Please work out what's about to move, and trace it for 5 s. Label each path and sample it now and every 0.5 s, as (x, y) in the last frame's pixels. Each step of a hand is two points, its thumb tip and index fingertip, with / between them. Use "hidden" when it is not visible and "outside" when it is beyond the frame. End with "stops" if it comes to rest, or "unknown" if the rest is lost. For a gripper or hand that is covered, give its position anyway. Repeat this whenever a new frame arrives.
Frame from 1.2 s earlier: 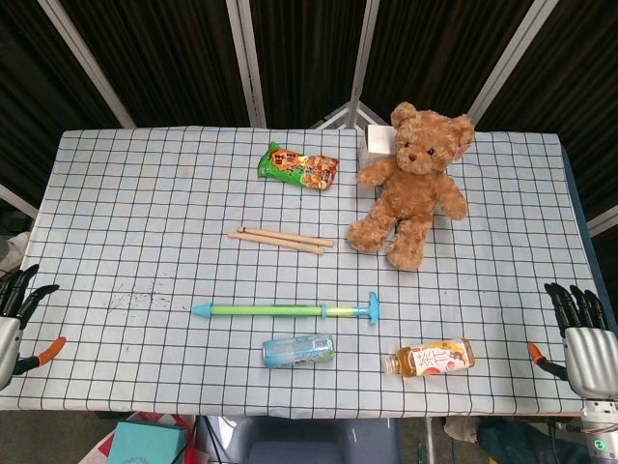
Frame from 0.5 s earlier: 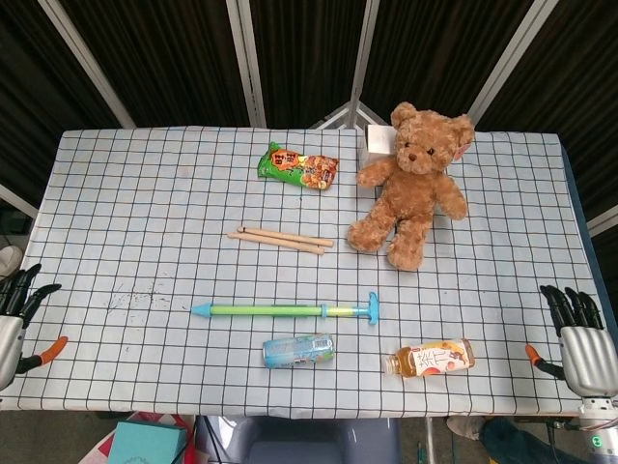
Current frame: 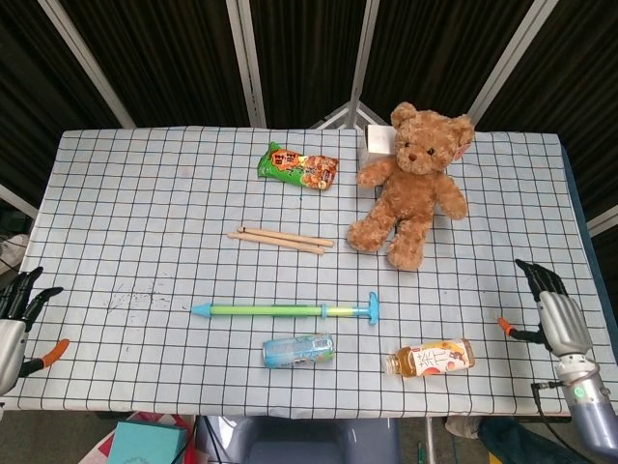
left robot hand: (68, 340)/(63, 289) (56, 333)/(47, 282) (44, 329)/(31, 279) stops
right robot hand: (499, 319)/(516, 260) (467, 272)/(483, 224) (452, 235)/(464, 195) (448, 220)/(459, 187) (450, 214)/(462, 191) (448, 212)/(462, 194) (446, 211)/(460, 196) (443, 213)/(458, 197) (444, 217)/(460, 200) (445, 218)/(461, 201) (445, 223)/(461, 198)

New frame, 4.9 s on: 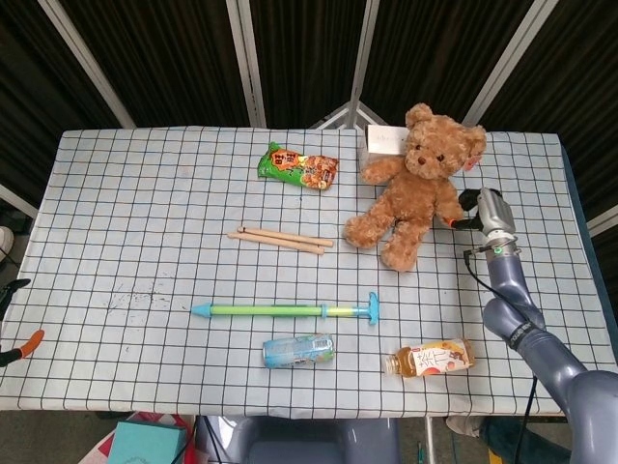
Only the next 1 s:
right robot hand: (445, 220)/(461, 203) (442, 232)/(462, 178) (499, 282)/(524, 226)

